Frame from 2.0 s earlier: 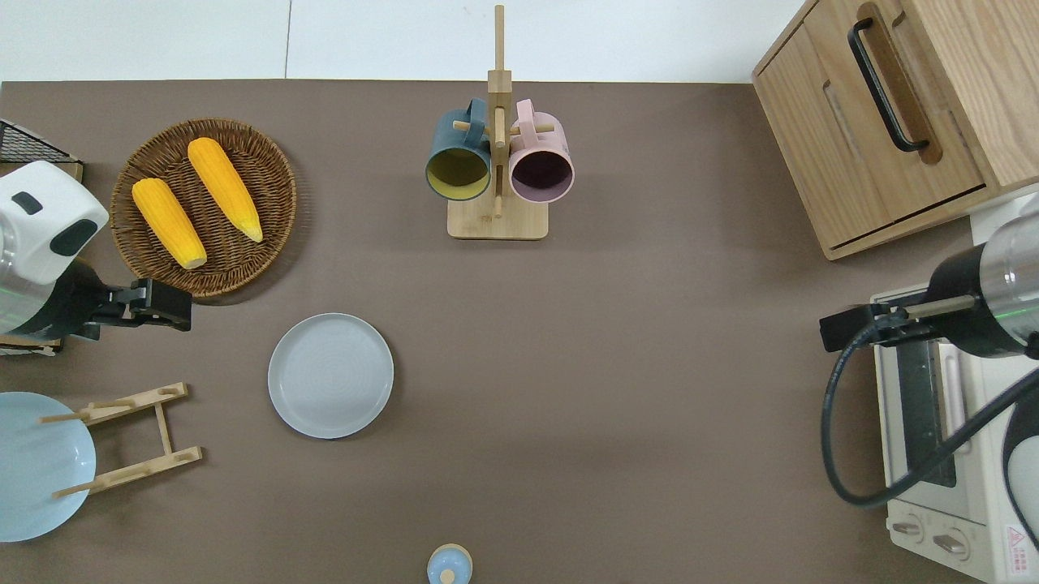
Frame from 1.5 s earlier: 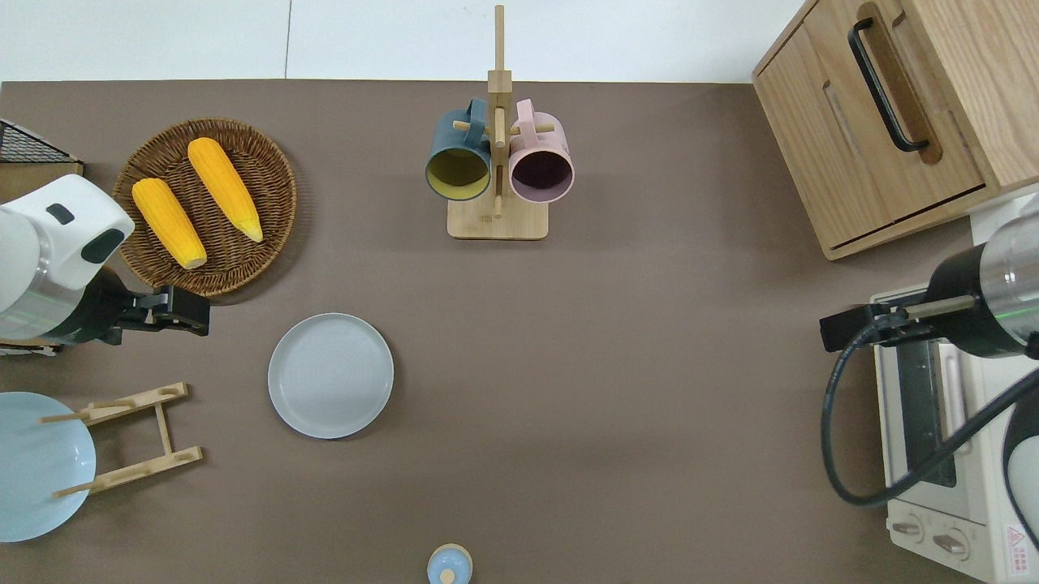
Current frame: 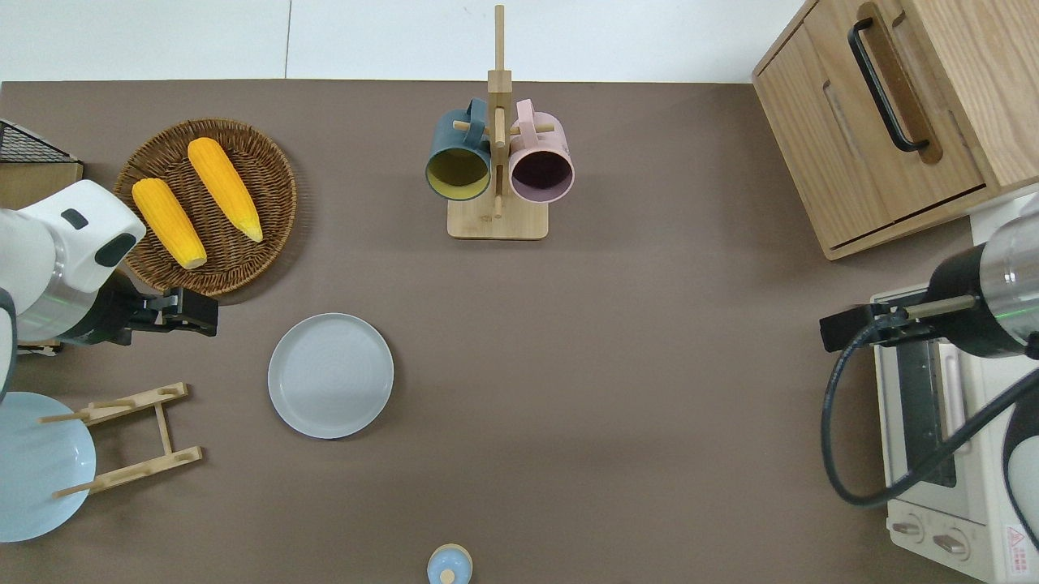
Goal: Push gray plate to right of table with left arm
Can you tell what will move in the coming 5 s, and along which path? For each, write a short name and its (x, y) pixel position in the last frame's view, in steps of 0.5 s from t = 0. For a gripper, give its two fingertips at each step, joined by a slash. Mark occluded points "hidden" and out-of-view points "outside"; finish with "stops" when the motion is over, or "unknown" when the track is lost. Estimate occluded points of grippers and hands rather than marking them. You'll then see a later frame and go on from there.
robot's left gripper: (212, 331)/(133, 340) (232, 328)/(158, 338) (261, 332)/(193, 340) (271, 346)/(207, 354) (282, 359)/(222, 368) (301, 373)/(243, 381) (306, 377)/(253, 385) (302, 376)/(260, 383) (300, 378)/(267, 383) (286, 380)/(284, 380) (286, 380)/(285, 380)

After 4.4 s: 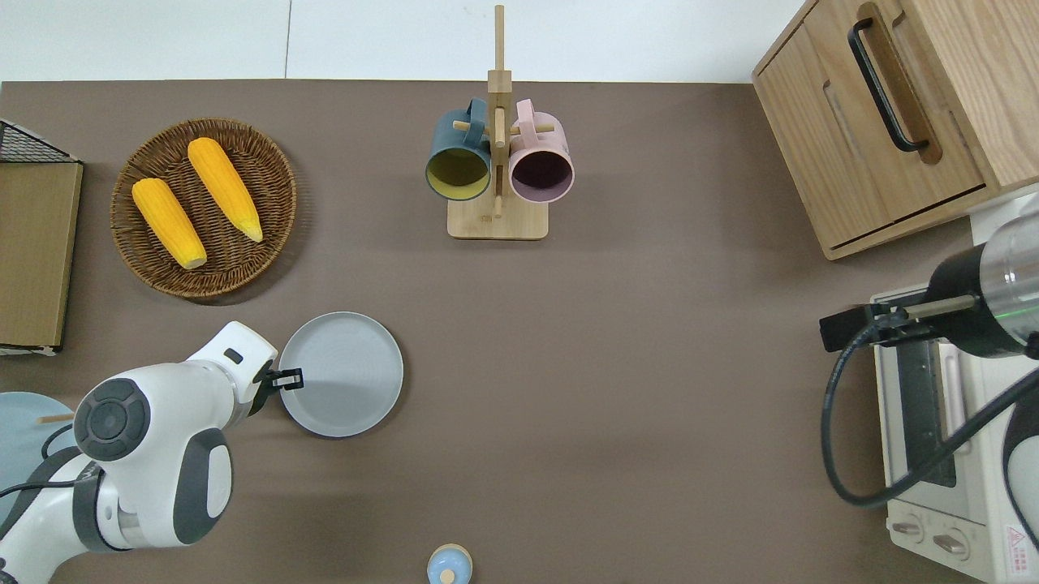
gray plate: (341, 375) (342, 373) (356, 368) (395, 367) (428, 373) (461, 379) (500, 382) (534, 384) (562, 385) (591, 386) (615, 388)
robot's left gripper: (288, 380)/(282, 381) (286, 380)/(284, 380) (304, 381)/(302, 381) (343, 386)/(342, 387) (378, 395)/(376, 396) (409, 405)/(408, 406) (451, 414)/(449, 415) (489, 420)/(487, 421) (516, 423)/(515, 423) (549, 427)/(547, 428) (574, 429)/(573, 430)

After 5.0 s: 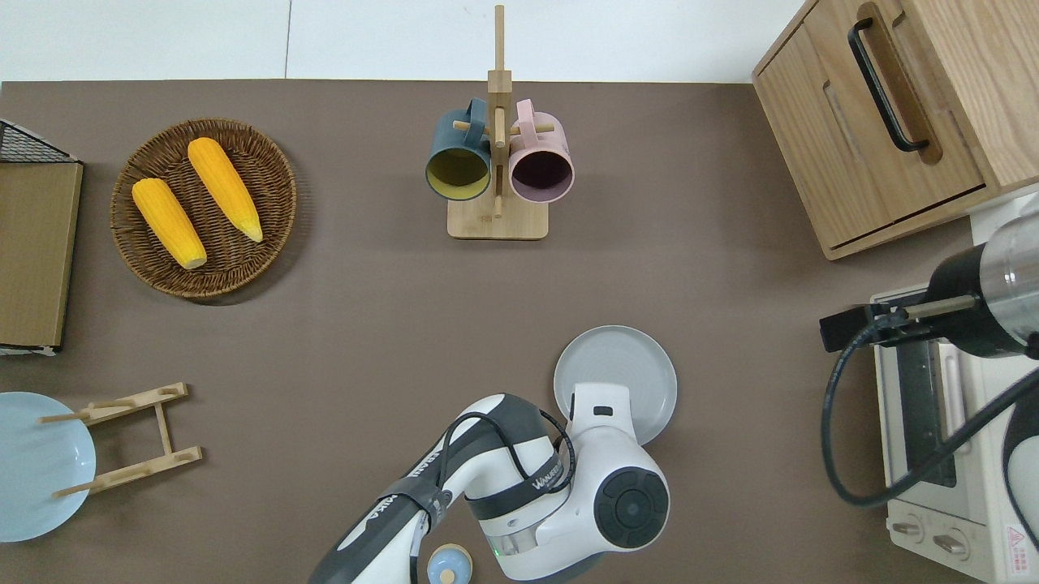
robot's left gripper: (574, 429)/(573, 430) (586, 426)/(585, 428) (596, 408)/(568, 437) (587, 385)/(545, 426) (541, 357)/(491, 396) (454, 339)/(392, 374) (354, 349)/(276, 369) (261, 345)/(177, 354) (217, 333)/(133, 340) stops

